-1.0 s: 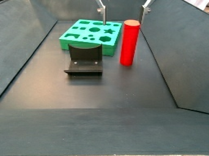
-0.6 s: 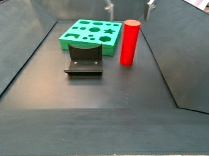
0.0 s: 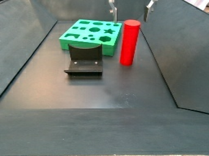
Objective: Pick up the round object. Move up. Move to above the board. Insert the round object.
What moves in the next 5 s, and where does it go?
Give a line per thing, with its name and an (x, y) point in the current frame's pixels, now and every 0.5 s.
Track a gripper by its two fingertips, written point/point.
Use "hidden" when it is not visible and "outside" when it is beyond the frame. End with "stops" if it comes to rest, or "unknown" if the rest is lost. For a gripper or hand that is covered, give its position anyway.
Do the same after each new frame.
red cylinder: (129, 43) (129, 43) (129, 43) (130, 42) (128, 42) (128, 37) (129, 24) (129, 14) (128, 7) (128, 1) hidden
gripper: (117, 22)/(143, 21) (118, 34)/(142, 32) (117, 37)/(141, 35) (124, 35)/(135, 35) (123, 36)/(134, 35) (123, 29)/(134, 28) (124, 12)/(136, 13) outside outside outside outside

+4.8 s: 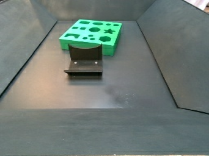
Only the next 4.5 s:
red cylinder: hidden hidden (111, 1) (104, 4) (96, 7) (90, 11) (91, 13) (93, 14) (94, 16) (95, 19)
gripper: outside outside outside outside outside outside (86, 1)/(95, 2) (88, 3)/(97, 4) (89, 5)/(98, 5) (91, 14)/(99, 14)

